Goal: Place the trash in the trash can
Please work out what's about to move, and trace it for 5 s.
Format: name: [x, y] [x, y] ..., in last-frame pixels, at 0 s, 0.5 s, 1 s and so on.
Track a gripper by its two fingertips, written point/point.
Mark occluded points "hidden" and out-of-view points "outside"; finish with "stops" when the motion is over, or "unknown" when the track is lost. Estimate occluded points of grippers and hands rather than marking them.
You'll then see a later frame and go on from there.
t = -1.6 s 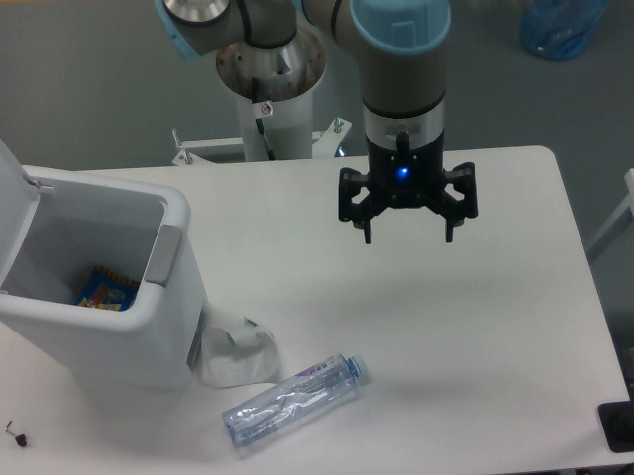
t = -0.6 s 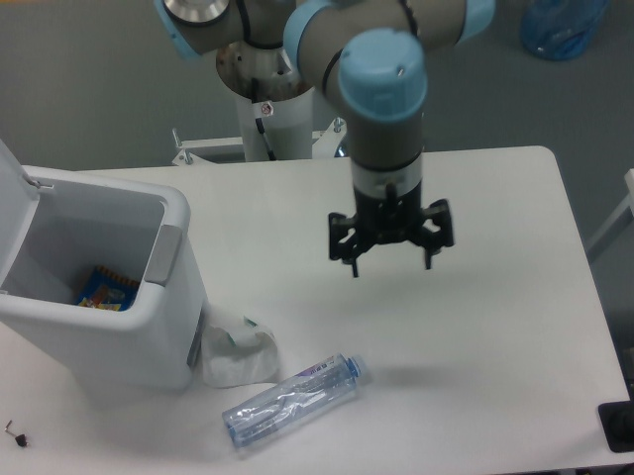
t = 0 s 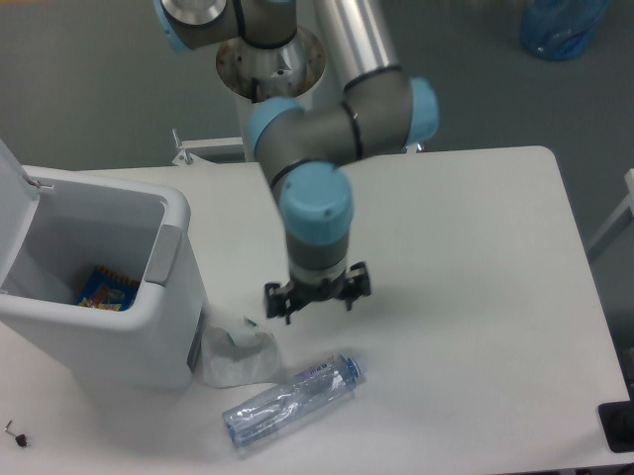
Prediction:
white plastic wrapper: [239, 351] [239, 351] [239, 351] [246, 346] [278, 325] [299, 302] [305, 278] [171, 214] [87, 215] [89, 249] [121, 286]
gripper: [345, 303]/[291, 316] [308, 337]/[253, 350] [295, 344]/[256, 354] [279, 349]/[278, 350] [288, 341]/[288, 341] [369, 297]/[369, 297] [369, 291]/[369, 291] [247, 222]/[247, 222] [136, 234]/[136, 234] [105, 240]/[101, 239] [134, 228]/[55, 203]

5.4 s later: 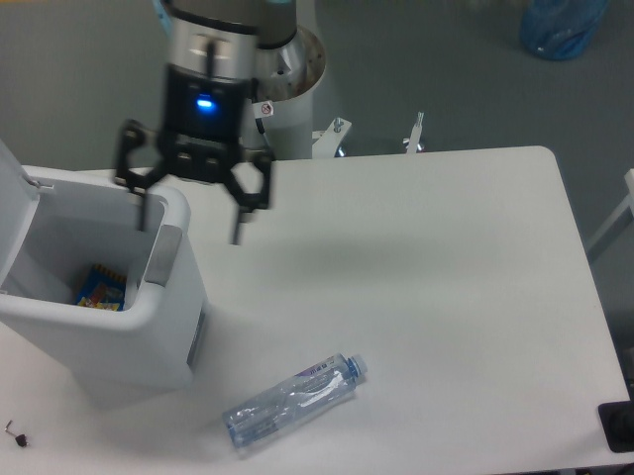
clear plastic bottle: [293, 401] [293, 401] [293, 401] [293, 401] [293, 401] [293, 401] [293, 401] [293, 401] [298, 411] [307, 409] [323, 401]
gripper: [232, 236]/[148, 223] [412, 268]/[339, 275] [460, 321]/[394, 308] [418, 385]/[366, 353] [383, 396]/[348, 352] [373, 390]/[340, 347] [377, 387]/[344, 346] [370, 380]/[346, 353] [366, 375]/[351, 360] [366, 372]/[356, 361] [384, 366]/[373, 356]

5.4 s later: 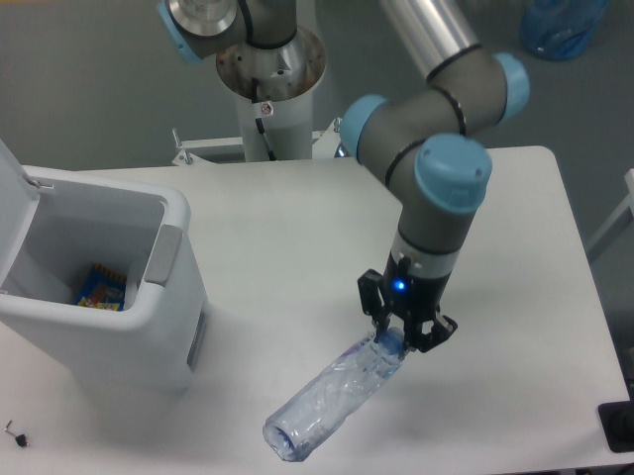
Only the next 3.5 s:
clear plastic bottle: [336, 395] [227, 329] [118, 263] [43, 229] [27, 241] [65, 259] [126, 273] [125, 275]
gripper: [403, 351]/[390, 342] [361, 312]/[343, 305] [232, 229]/[212, 222] [98, 220]/[79, 210] [90, 232]/[72, 221] [104, 241]/[67, 217] [135, 221]/[71, 186] [345, 228]/[279, 216]

